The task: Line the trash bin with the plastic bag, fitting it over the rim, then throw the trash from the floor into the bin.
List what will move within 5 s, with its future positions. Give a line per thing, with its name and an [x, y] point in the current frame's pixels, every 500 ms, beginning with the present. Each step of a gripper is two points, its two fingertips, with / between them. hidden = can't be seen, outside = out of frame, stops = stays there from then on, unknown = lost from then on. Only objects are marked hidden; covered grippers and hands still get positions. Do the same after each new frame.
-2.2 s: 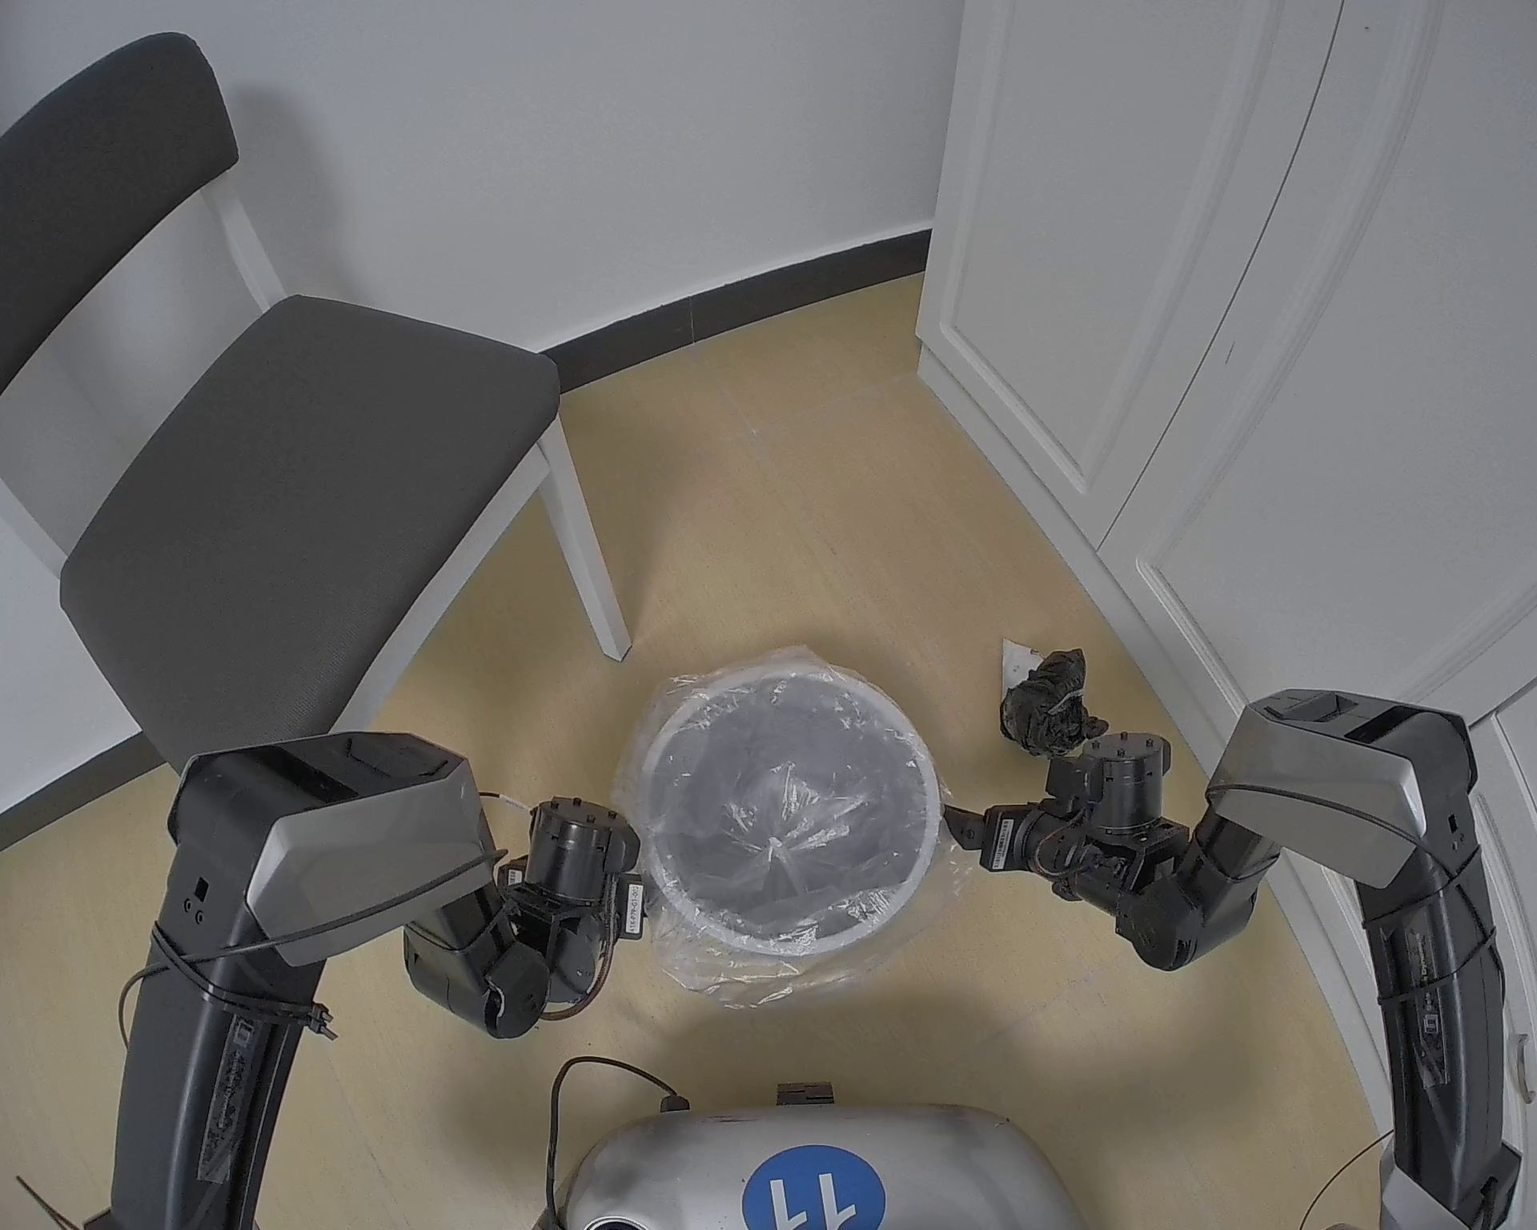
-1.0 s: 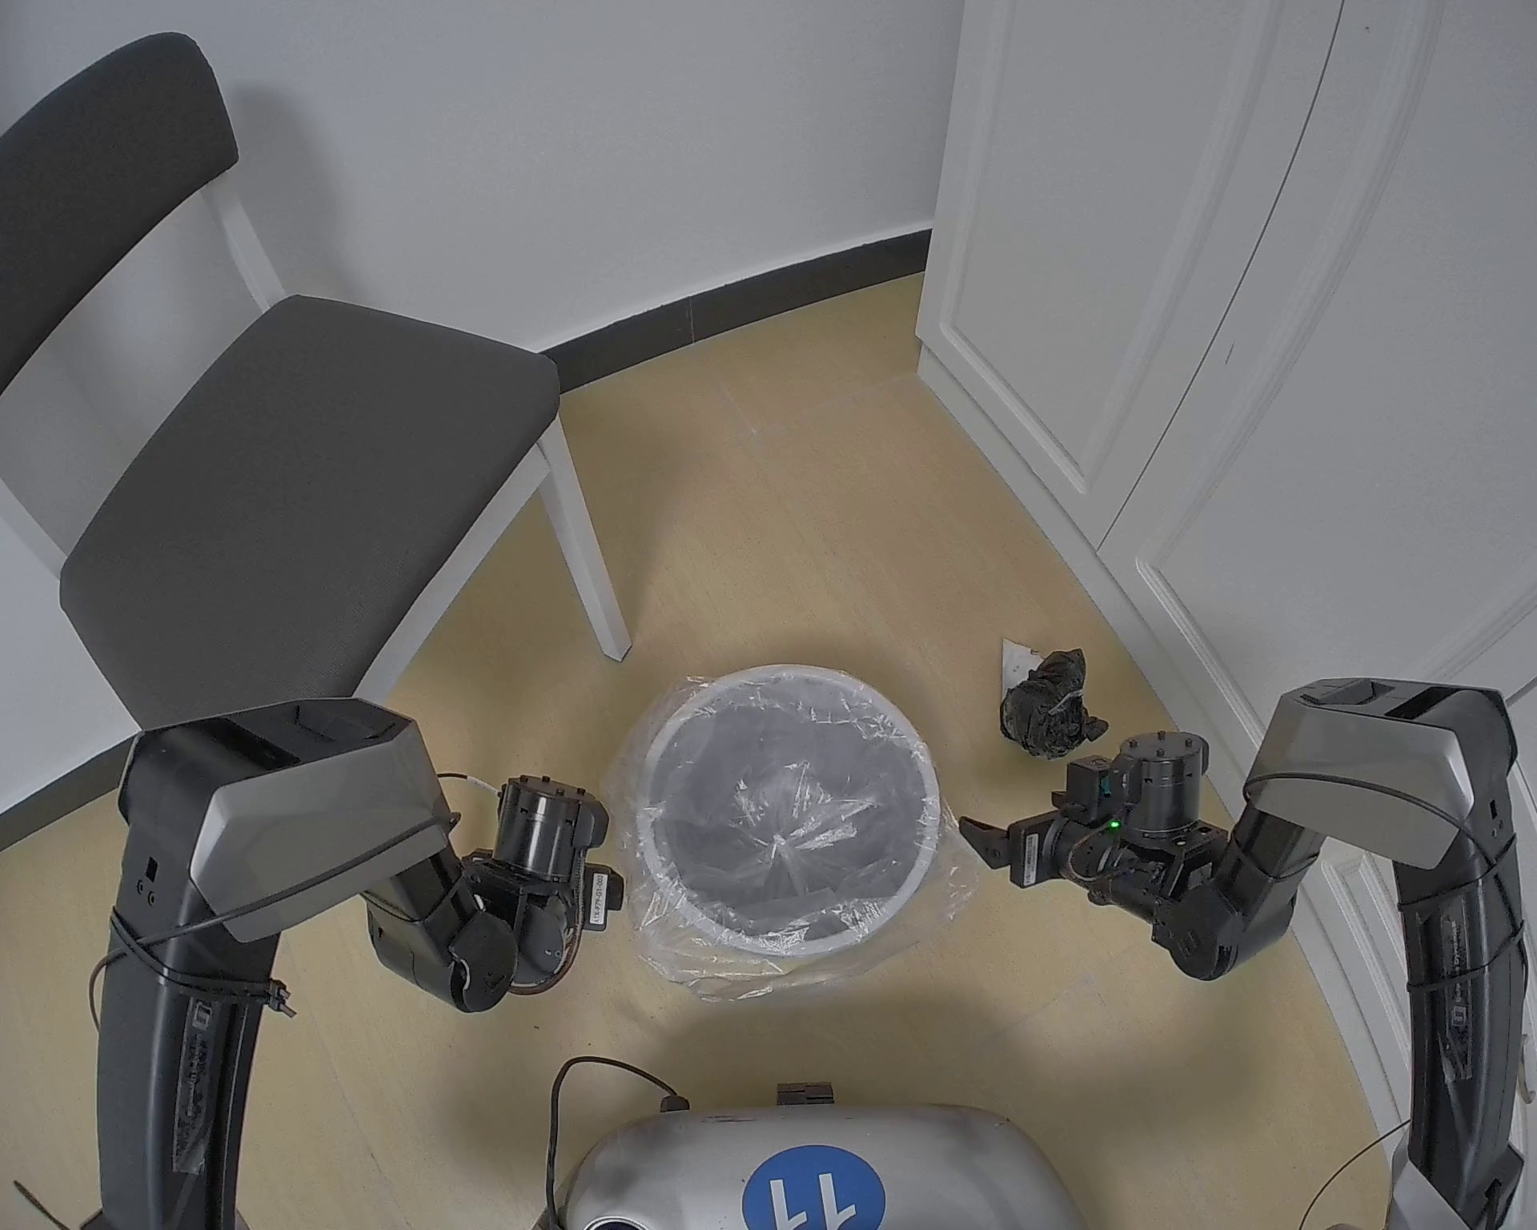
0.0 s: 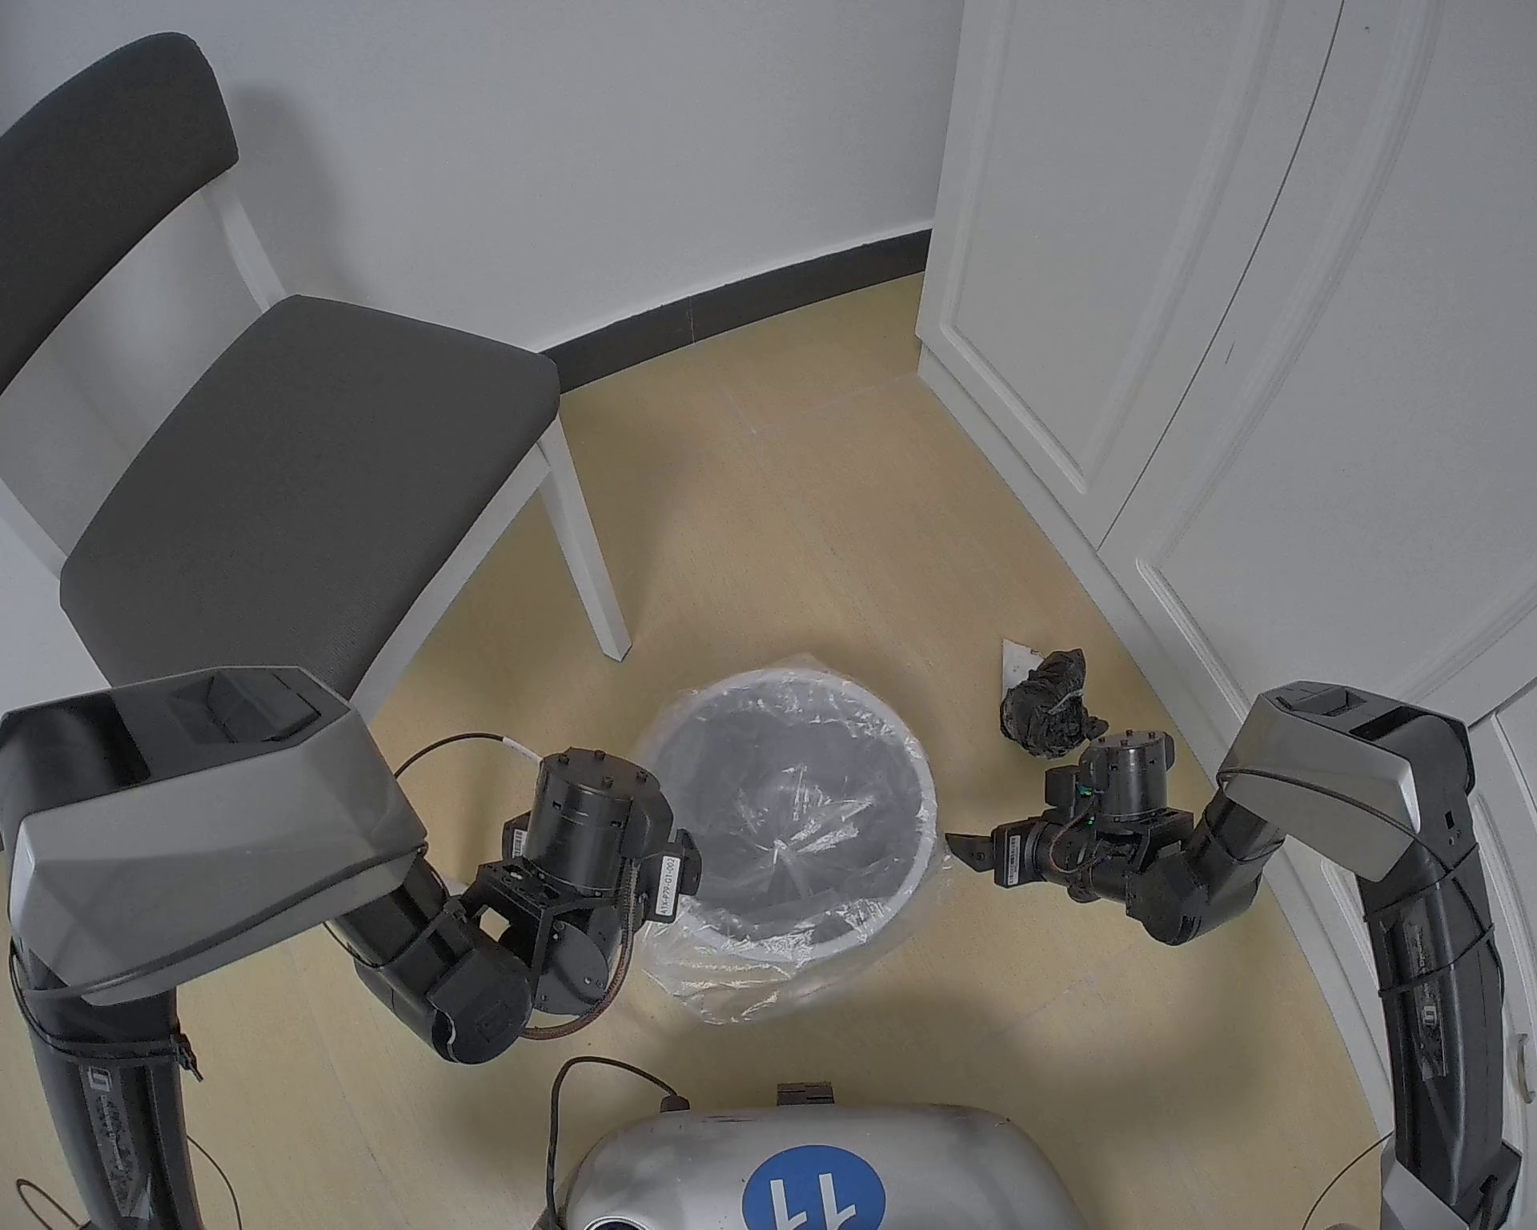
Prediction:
robot's left gripper: [552, 813]/[678, 835] [567, 812]/[695, 839] [663, 803]/[782, 851] [684, 824]/[792, 878] [680, 857]/[793, 914] [629, 899]/[752, 953] [617, 921]/[733, 976] [606, 907]/[717, 952] [553, 932]/[668, 973] [504, 899]/[616, 932] [520, 904]/[628, 938]

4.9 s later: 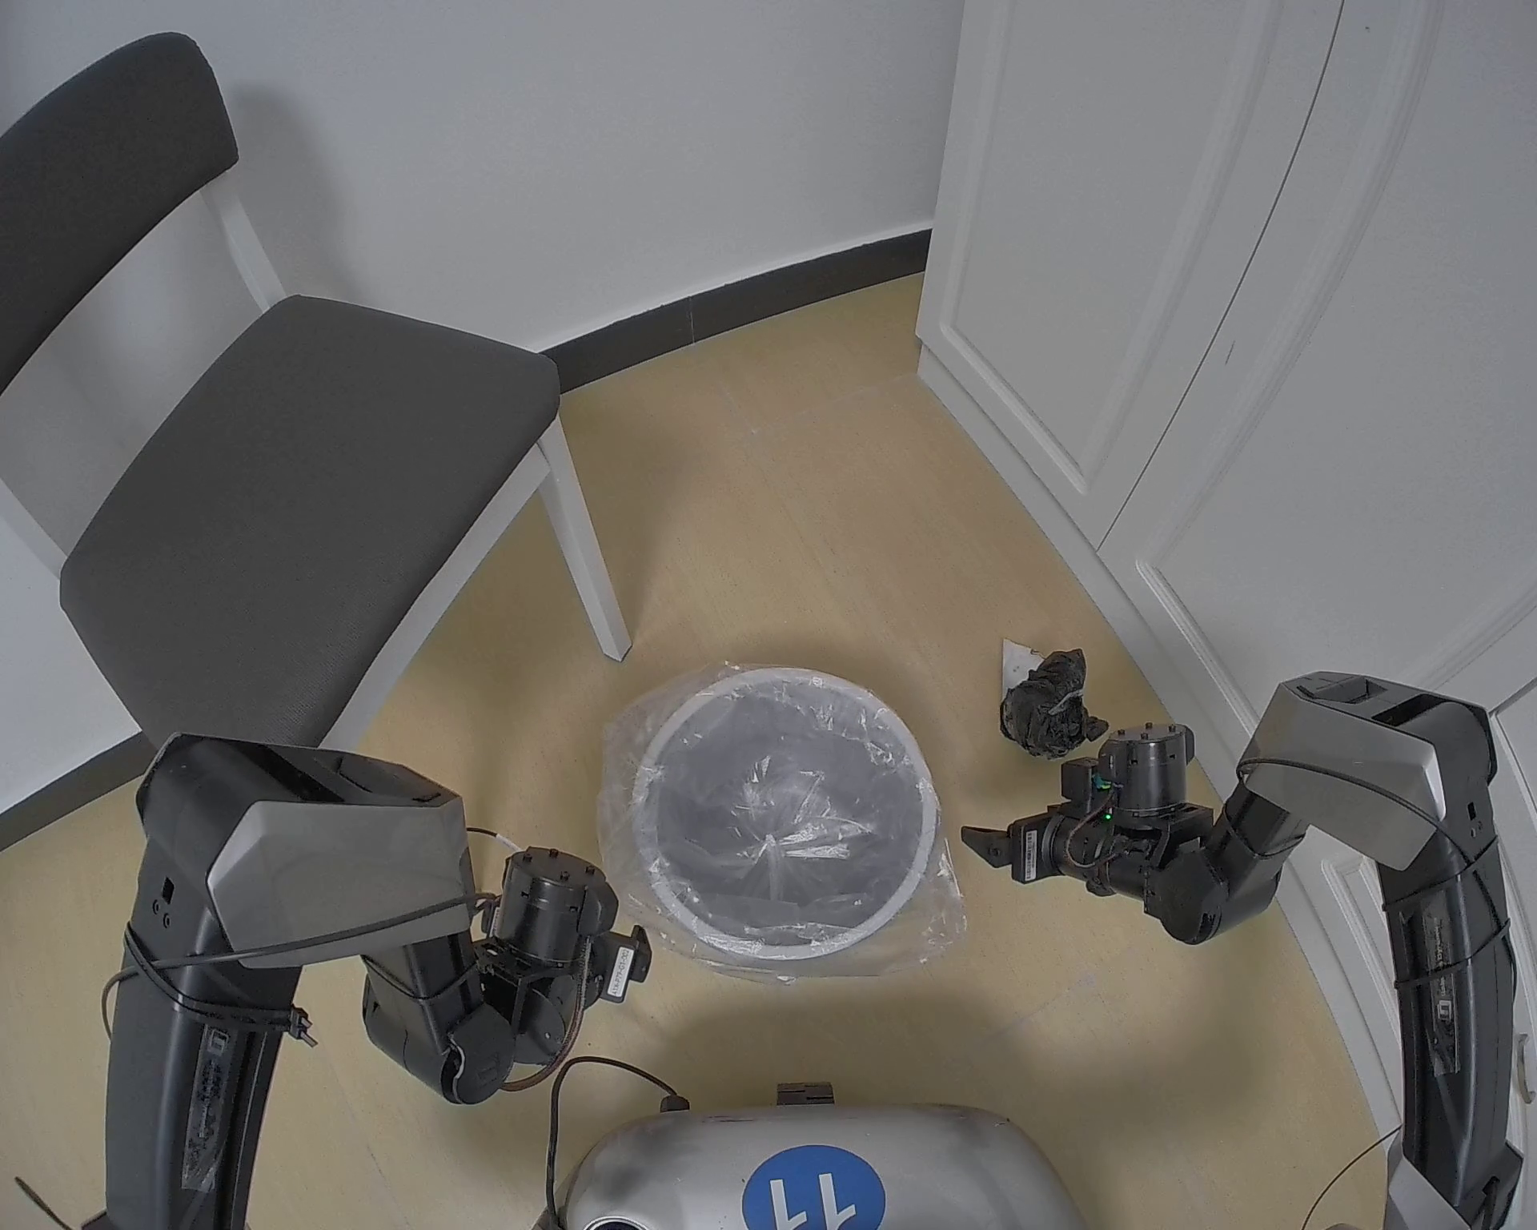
robot's left gripper: [525, 897]/[633, 930] [483, 909]/[596, 947] [492, 843]/[608, 875] [522, 838]/[631, 864] [536, 846]/[641, 869] [506, 860]/[615, 885] [482, 852]/[599, 880] [488, 825]/[617, 858] [477, 788]/[615, 821] [458, 757]/[602, 789] [472, 713]/[624, 742]
robot's right gripper: [969, 831]/[1051, 810] [963, 832]/[1045, 810] [962, 828]/[1044, 806] [939, 832]/[1020, 812] [919, 849]/[1001, 831] [943, 835]/[1028, 805] [991, 825]/[1078, 776] [1040, 786]/[1134, 741] [1048, 725]/[1153, 685] [1094, 777]/[1197, 750] [1159, 711]/[1253, 719]

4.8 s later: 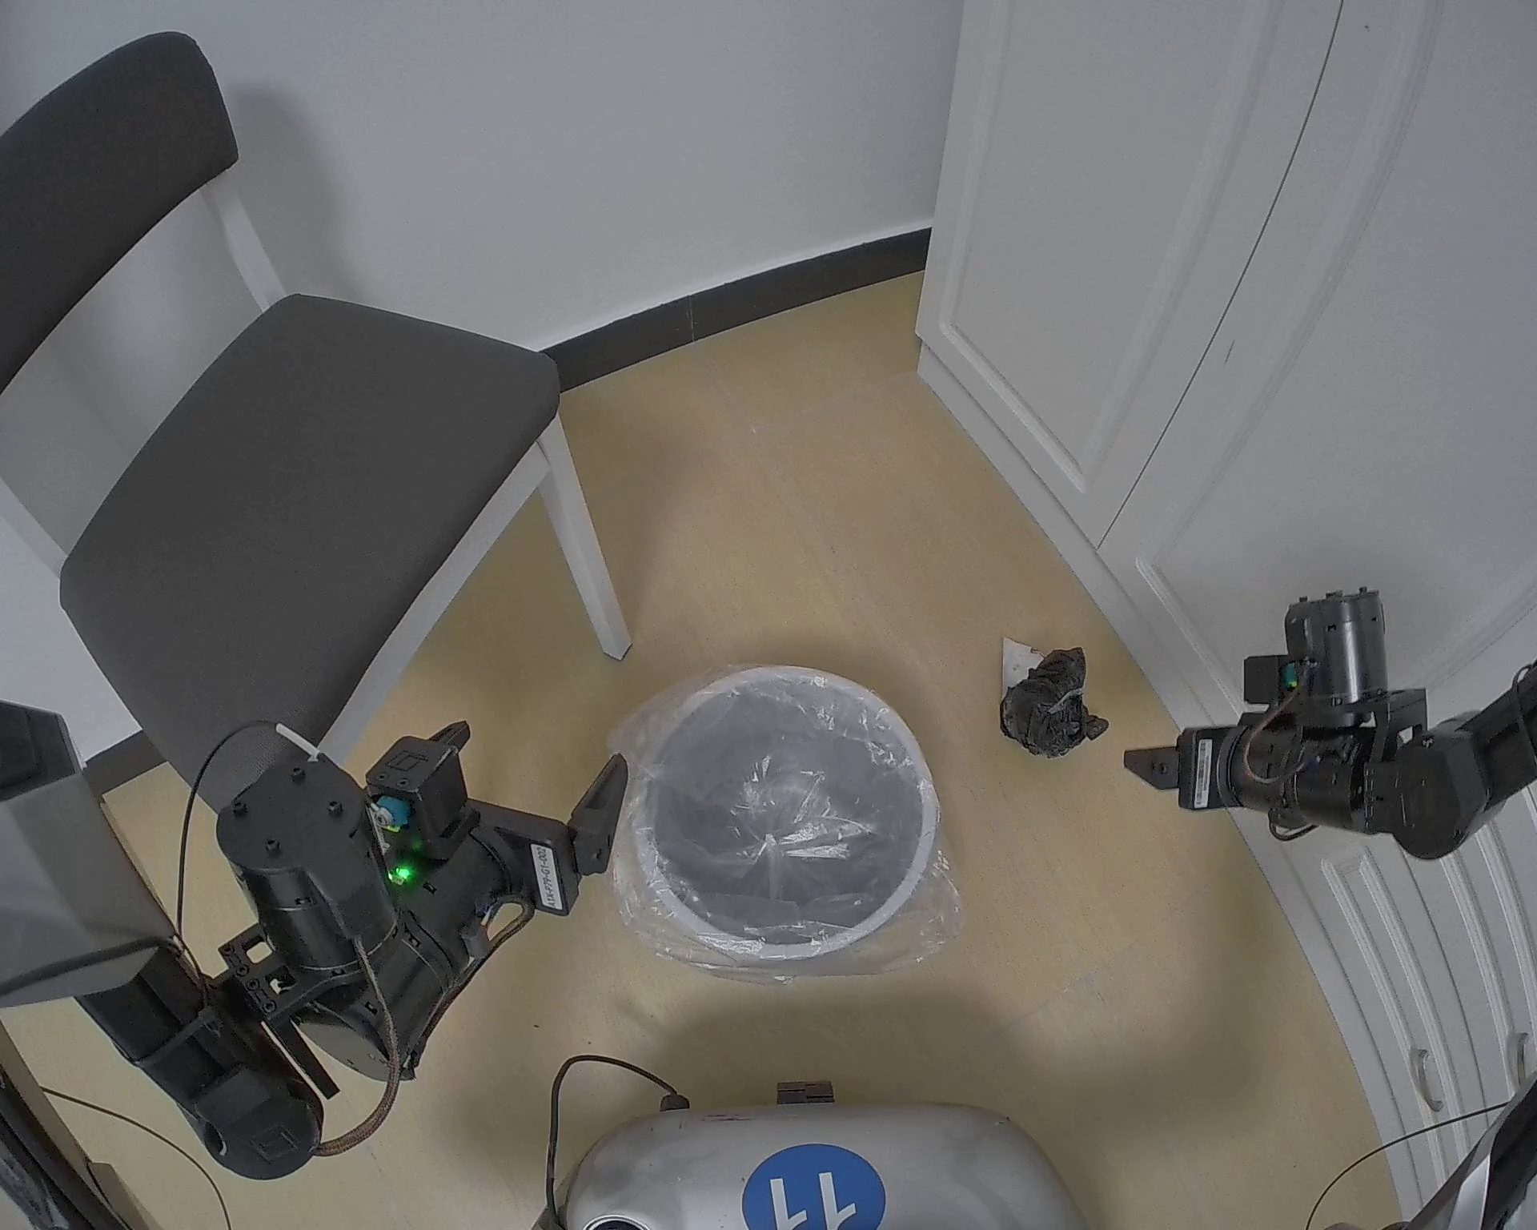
crumpled black and white trash: [1047, 699] [1047, 699] [1047, 699] [1047, 699] [1047, 699] [1047, 699] [1047, 700] [1046, 704] [1054, 706] [1077, 700] [1100, 693]
robot's left gripper: [466, 732]/[615, 763] [452, 687]/[603, 711] [318, 556]/[455, 543] [230, 525]/[357, 496] [137, 545]/[248, 506] [136, 543]/[248, 505] [152, 542]/[267, 505] [160, 548]/[278, 518] [163, 547]/[282, 515] [127, 516]/[243, 477] [50, 462]/[157, 412]
robot's right gripper: [1131, 757]/[1231, 749] [1160, 658]/[1250, 671] [1135, 693]/[1225, 699] [1075, 664]/[1168, 658] [1054, 676]/[1140, 670] [1030, 657]/[1110, 669] [1011, 674]/[1090, 686] [1004, 690]/[1082, 701] [1009, 697]/[1075, 706] [1064, 721]/[1068, 722] [1087, 700]/[1092, 700]

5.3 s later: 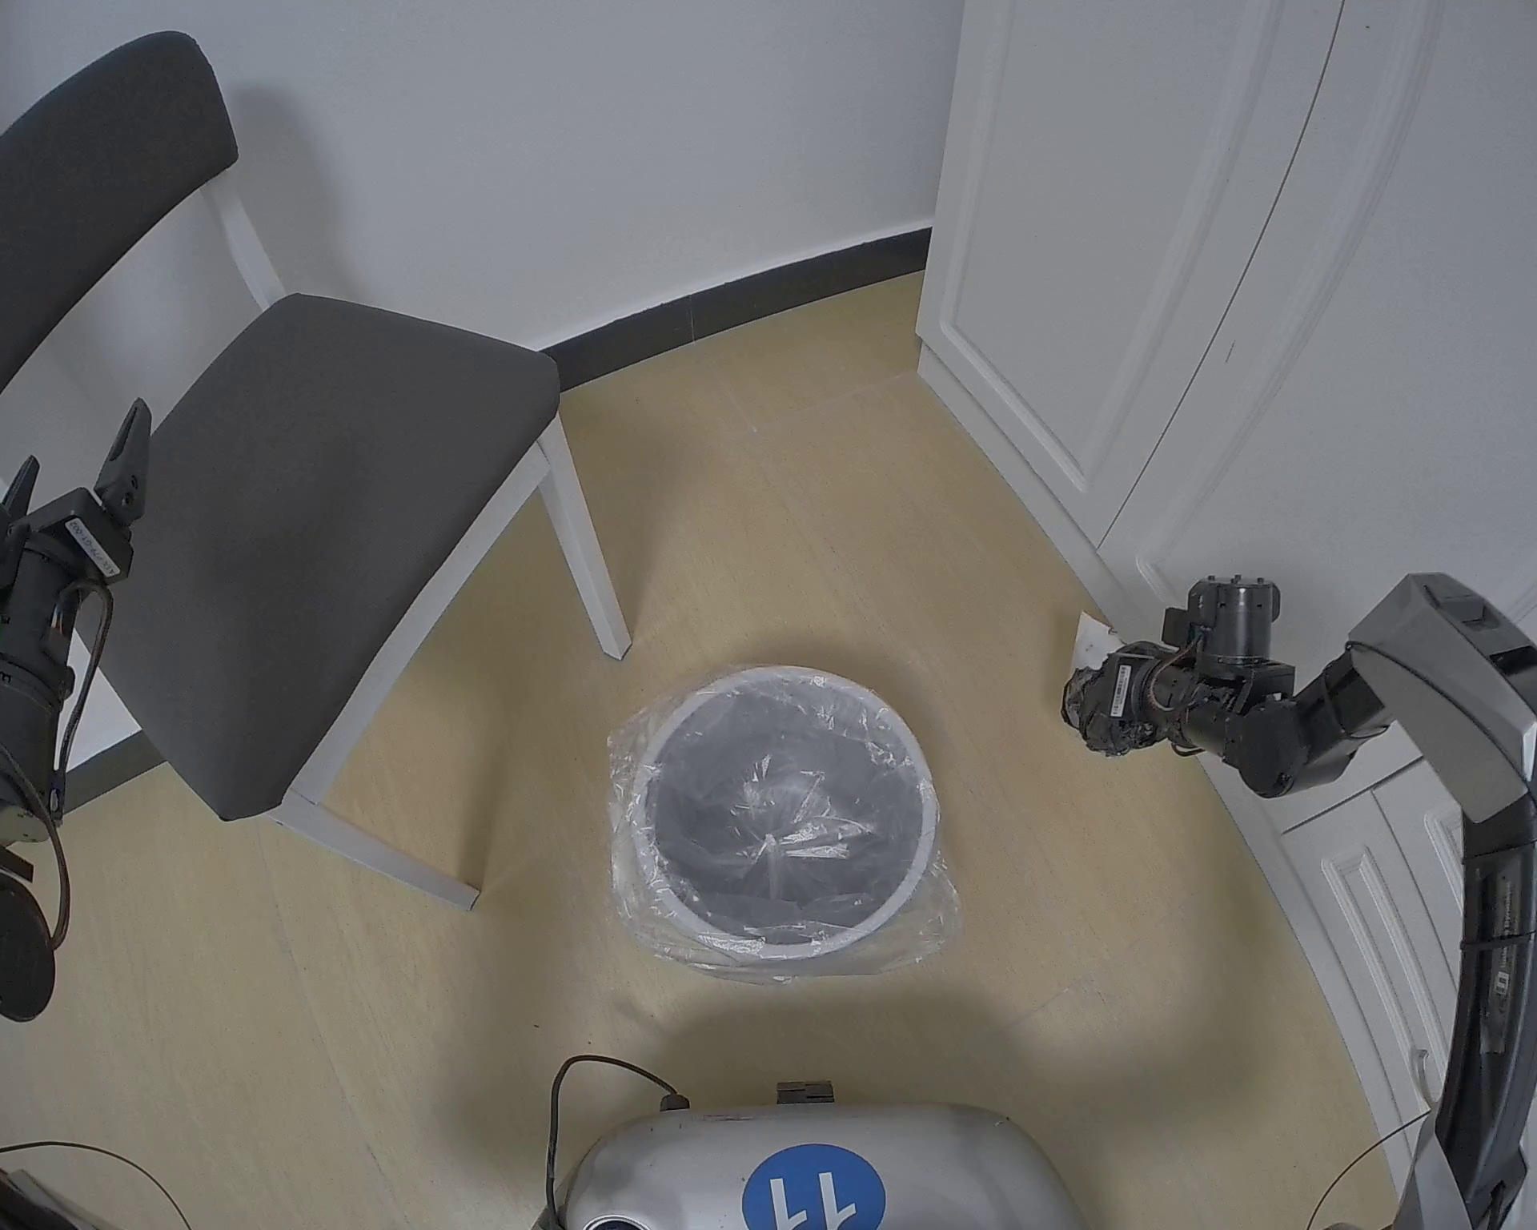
crumpled black and white trash: [1114, 689] [1112, 641] [1035, 584] [831, 711] [771, 805] [776, 798] [789, 846] [783, 849] [785, 830] [801, 817] [804, 822]
robot's left gripper: [33, 468]/[136, 411] [67, 483]/[175, 433] [73, 470]/[183, 419] [74, 463]/[184, 411] [78, 466]/[188, 414] [83, 471]/[192, 420] [82, 471]/[192, 420] [85, 474]/[195, 424] [96, 483]/[207, 437] stops
robot's right gripper: [1112, 671]/[1117, 671] [1126, 615]/[1132, 615] [1036, 543]/[1043, 543] [821, 672]/[828, 670] [761, 765]/[767, 765] [767, 761]/[774, 763] [776, 814]/[782, 815] [763, 818]/[768, 820] [775, 790]/[780, 793] [791, 776]/[797, 778] [781, 793]/[787, 794]

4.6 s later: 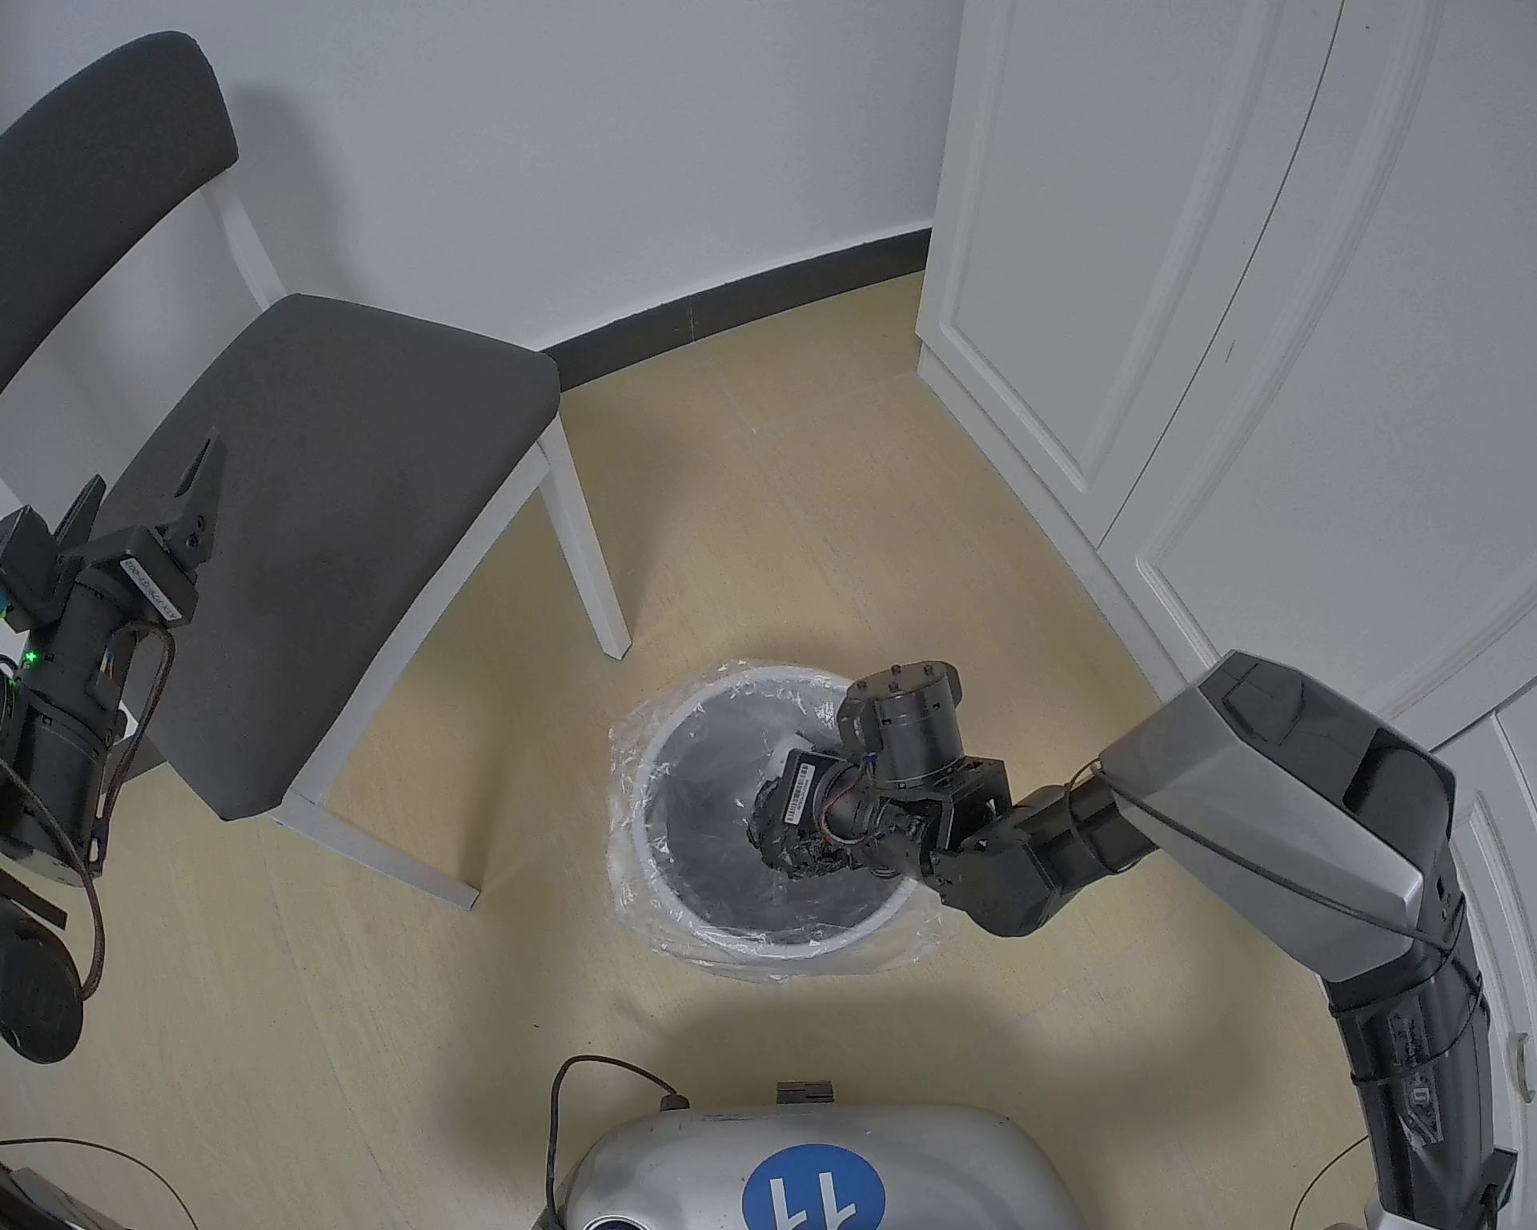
crumpled black and white trash: [804, 814] [804, 824] [802, 833] [791, 844] [780, 854] stops
robot's left gripper: [100, 486]/[212, 441] [100, 487]/[212, 442] [100, 486]/[212, 440] [102, 487]/[214, 442] [153, 557]/[279, 543] [102, 546]/[232, 543] [9, 466]/[122, 433] outside/[4, 457] outside outside outside/[6, 957]
robot's right gripper: [797, 775]/[803, 777] [781, 796]/[787, 796] [741, 768]/[825, 785] [740, 759]/[847, 777] [863, 752]/[982, 720] [1177, 609]/[1286, 593] [1442, 467]/[1528, 495] outside outside outside outside

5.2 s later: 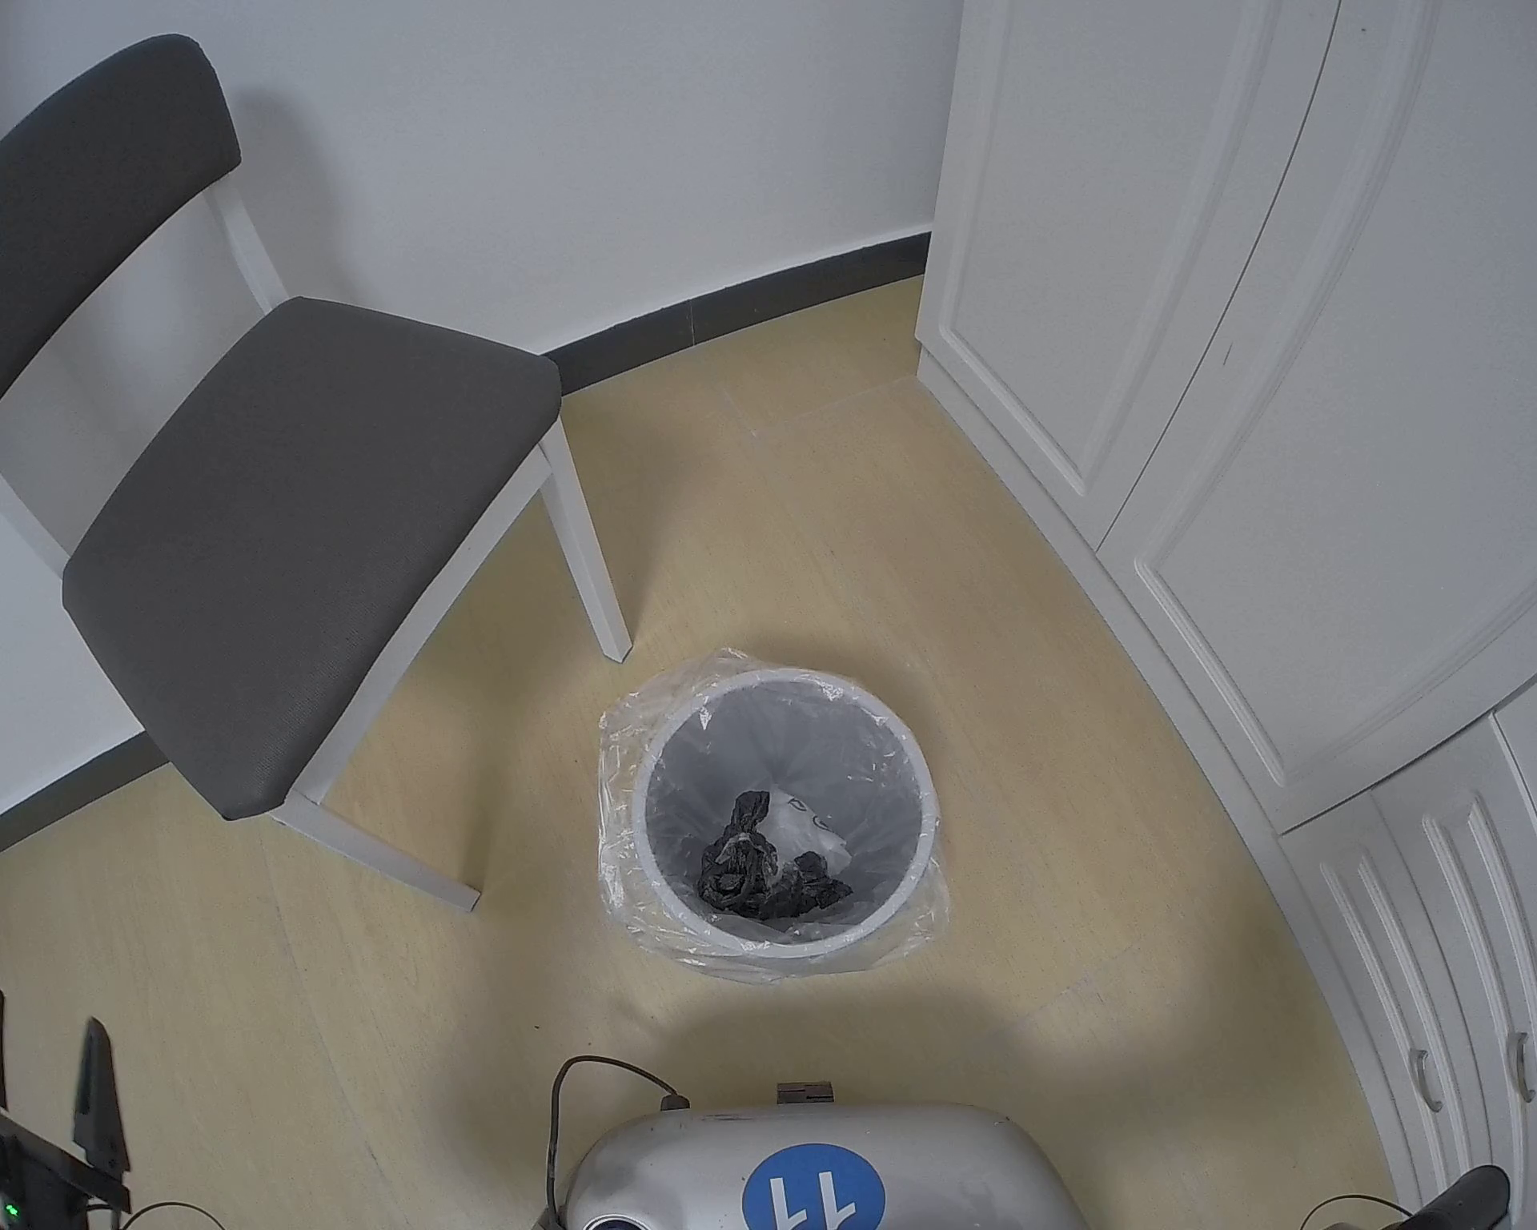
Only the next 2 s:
robot's left gripper: outside/[92, 1019] [59, 1026]/[164, 1076] [68, 1031]/[179, 1089] stops
robot's right gripper: outside outside [1487, 990]/outside [1436, 1042]/[1522, 977] [1433, 1045]/[1514, 990]

